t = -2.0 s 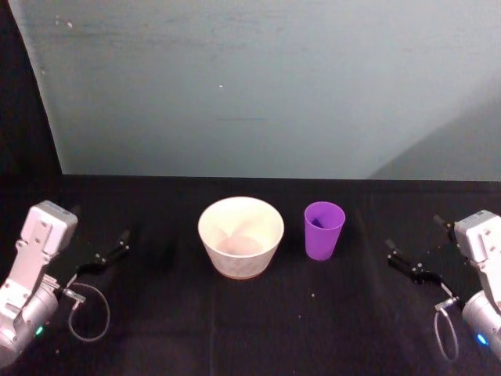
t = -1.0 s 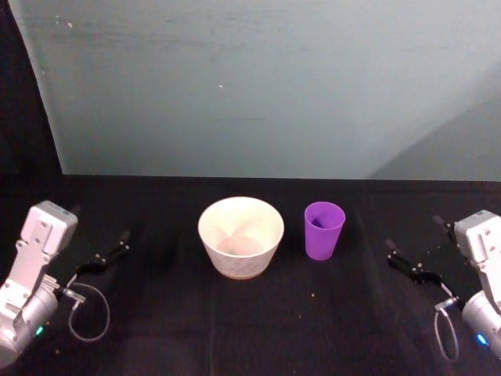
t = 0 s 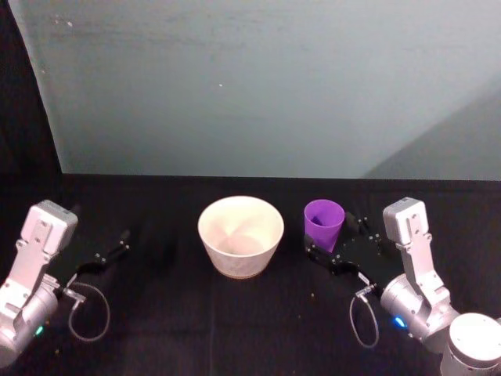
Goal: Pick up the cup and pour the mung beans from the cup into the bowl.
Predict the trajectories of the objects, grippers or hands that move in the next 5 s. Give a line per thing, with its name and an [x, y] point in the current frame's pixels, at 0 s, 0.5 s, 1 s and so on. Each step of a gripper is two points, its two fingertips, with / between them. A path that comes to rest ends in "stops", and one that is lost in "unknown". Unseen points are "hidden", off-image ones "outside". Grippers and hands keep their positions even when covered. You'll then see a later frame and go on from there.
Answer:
purple plastic cup: [323, 227] [324, 222] [326, 218] [327, 213] [333, 210] [339, 208] stops
robot's right gripper: [309, 243]/[347, 221] [305, 235]/[344, 216] [301, 229]/[337, 213] [307, 216]/[335, 204] [318, 210]/[347, 194] stops

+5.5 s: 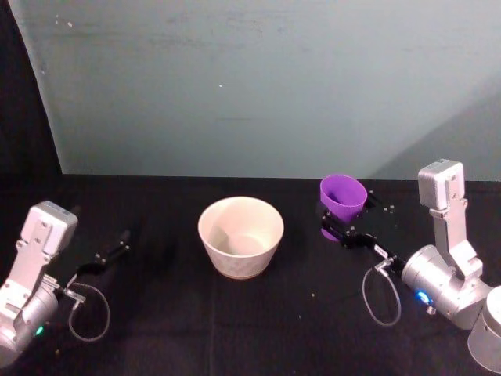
purple plastic cup: [342, 206] [342, 206] [342, 206] [341, 205] [338, 203] [325, 197] [296, 189] [278, 187] [274, 193] [268, 193] [266, 192]
green mung beans: hidden hidden hidden hidden hidden [323, 201] [310, 196] hidden [272, 205] [265, 204] [261, 203]
robot's right gripper: [322, 209]/[350, 194] [322, 209]/[350, 194] [322, 209]/[350, 194] [322, 209]/[350, 194] [322, 209]/[350, 194] [312, 206]/[339, 186] [286, 203]/[306, 171] [273, 207]/[283, 172] [270, 210]/[268, 176] [266, 211]/[262, 178] [264, 209]/[257, 177]

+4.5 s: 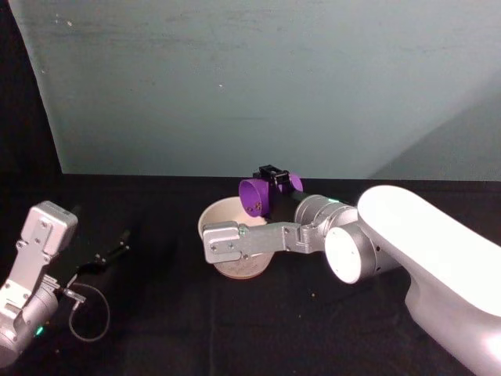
purple plastic cup: [268, 193] [266, 192] [263, 191] [261, 192] [258, 193] [255, 194] [258, 194] [283, 190] [298, 198] [312, 207] [324, 216]
green mung beans: [265, 204] [261, 203] [255, 204] [244, 220] [238, 238] [240, 244] stops
robot's right gripper: [266, 211]/[262, 178] [264, 209]/[257, 177] [263, 208]/[254, 177] [263, 208]/[251, 179] [261, 211]/[247, 183] [261, 211]/[241, 186] [261, 209]/[235, 190] [281, 206]/[276, 175] [286, 211]/[305, 181] [300, 213]/[328, 192] [307, 221]/[336, 204]

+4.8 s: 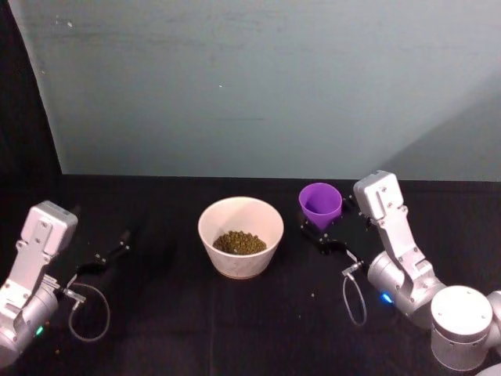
purple plastic cup: [321, 211] [330, 223] [331, 231] [335, 238] [338, 244] stops
robot's right gripper: [303, 216]/[332, 198] [312, 228]/[341, 211] [315, 234]/[344, 219] [313, 245]/[346, 228] [313, 216]/[356, 195] [354, 194]/[400, 178] [373, 216]/[419, 206] [376, 223]/[423, 214] stops

